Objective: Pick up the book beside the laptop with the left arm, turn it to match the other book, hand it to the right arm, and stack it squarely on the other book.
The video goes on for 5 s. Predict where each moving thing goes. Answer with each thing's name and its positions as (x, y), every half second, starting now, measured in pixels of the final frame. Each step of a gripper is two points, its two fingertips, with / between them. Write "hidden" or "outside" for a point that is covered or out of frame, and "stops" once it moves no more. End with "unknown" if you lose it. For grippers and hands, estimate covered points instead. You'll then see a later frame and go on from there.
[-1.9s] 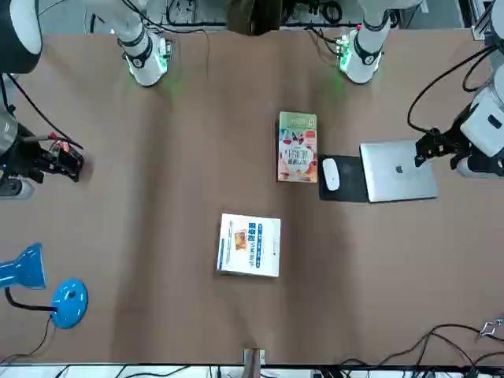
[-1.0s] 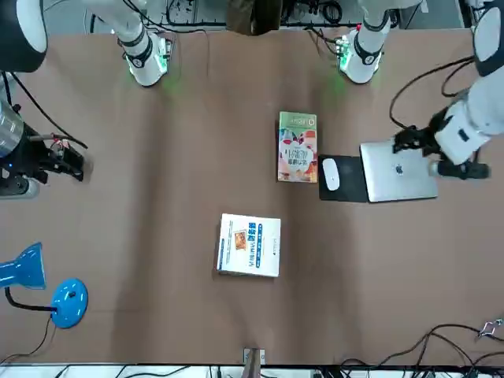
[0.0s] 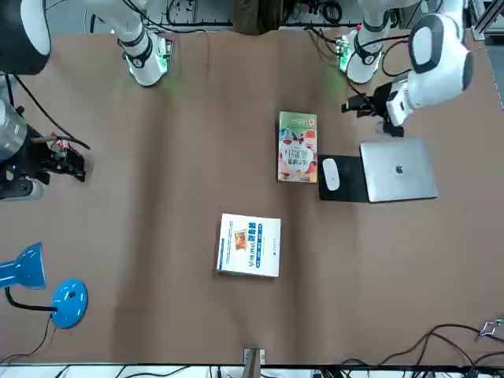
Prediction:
colorful book with green band: (298, 147) (298, 147) (298, 147) (297, 148) (295, 151) (294, 156) (294, 167) (293, 177) (293, 189) (292, 206) (284, 221)
left gripper: (83, 181)/(84, 169) (84, 181)/(85, 169) (85, 181)/(86, 169) (86, 181)/(86, 169) (85, 182)/(86, 169) (85, 182)/(85, 170) (85, 184)/(86, 171) (86, 185)/(87, 172) (83, 186)/(84, 174) (67, 188)/(68, 176) (61, 187)/(63, 176)
right gripper: (342, 111)/(348, 103) (330, 116)/(336, 112) (319, 121)/(324, 121) (310, 125)/(315, 127) (306, 128)/(310, 131) (304, 134)/(308, 137) (306, 144)/(310, 146) (309, 155)/(313, 156) (311, 165)/(315, 166) (313, 186)/(317, 189) (307, 209)/(310, 213)

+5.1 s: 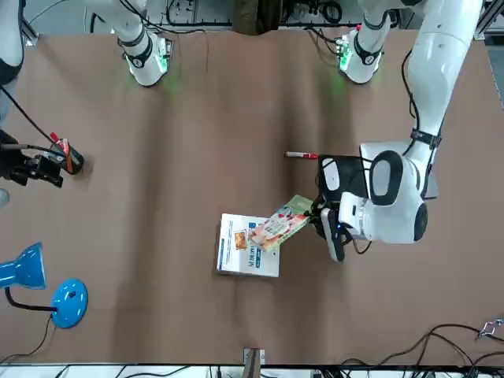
colorful book with green band: (282, 224) (266, 226) (257, 228) (257, 231) (254, 246) (250, 241) (247, 236) (248, 233) (249, 233) (250, 235) (252, 238)
left gripper: (61, 187)/(62, 176) (62, 187)/(63, 176) (64, 188)/(65, 176) (63, 188)/(65, 176) (65, 189)/(67, 178) (66, 189)/(67, 178) (66, 190)/(68, 179) (66, 190)/(67, 179) (73, 194)/(74, 183) (92, 205)/(93, 193) (111, 215)/(112, 203)
right gripper: (305, 213)/(309, 217) (292, 222)/(296, 227) (280, 230)/(283, 235) (280, 240)/(283, 244) (278, 252)/(280, 258) (273, 249)/(275, 255) (270, 246)/(272, 252) (268, 246)/(270, 252) (268, 241)/(270, 246) (272, 234)/(275, 233) (276, 227)/(279, 220)

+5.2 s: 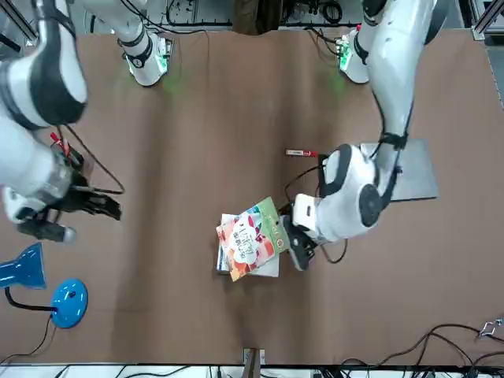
colorful book with green band: (253, 239) (253, 239) (253, 239) (253, 239) (253, 239) (253, 239) (253, 239) (253, 239) (250, 242) (246, 244) (243, 244)
left gripper: (119, 220)/(120, 207) (165, 242)/(168, 228) (215, 258)/(220, 243) (231, 260)/(236, 244) (236, 261)/(242, 245) (239, 260)/(245, 244) (242, 258)/(249, 242) (244, 257)/(250, 240) (240, 260)/(245, 245) (235, 262)/(239, 249) (231, 262)/(234, 251)
right gripper: (277, 224)/(281, 214) (320, 197)/(320, 186) (369, 166)/(370, 151) (394, 149)/(395, 134) (406, 155)/(407, 140) (408, 161)/(409, 146) (404, 162)/(403, 147) stops

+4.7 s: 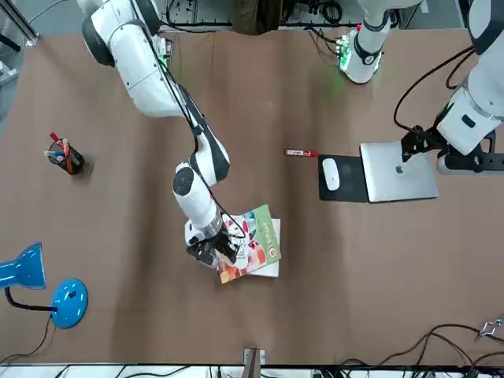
left gripper: (234, 262)/(238, 250) (229, 261)/(233, 252) (228, 260)/(231, 252) (229, 258)/(231, 251) (230, 254)/(232, 249) (229, 253)/(232, 248) (241, 249)/(244, 245) (260, 241)/(263, 237) (264, 250)/(267, 246) (264, 253)/(267, 249) (265, 256)/(268, 252)

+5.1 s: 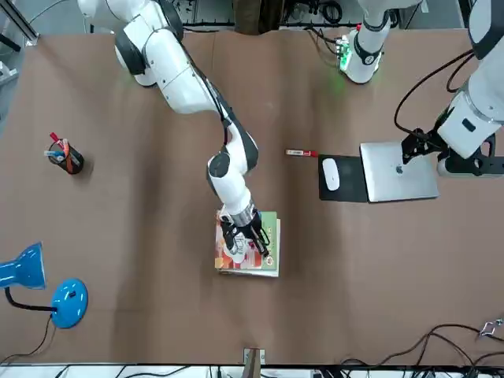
left gripper: (265, 257)/(268, 253) (266, 258)/(269, 254) (266, 259)/(269, 255) (267, 260)/(270, 256) (267, 260)/(270, 256) (267, 261)/(270, 257) (267, 261)/(270, 257) (262, 261)/(265, 257) (254, 261)/(257, 257) (194, 265)/(202, 259) (131, 258)/(137, 251)

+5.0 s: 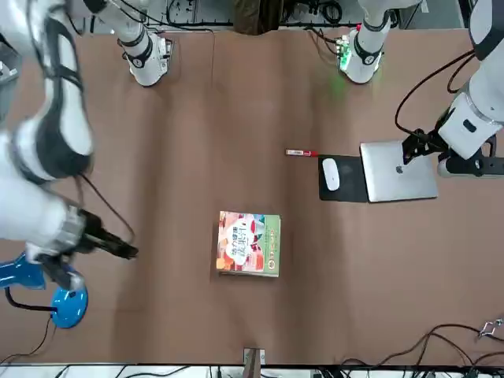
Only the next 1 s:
left gripper: (131, 258)/(137, 251) (71, 207)/(76, 199) (42, 176)/(46, 168)

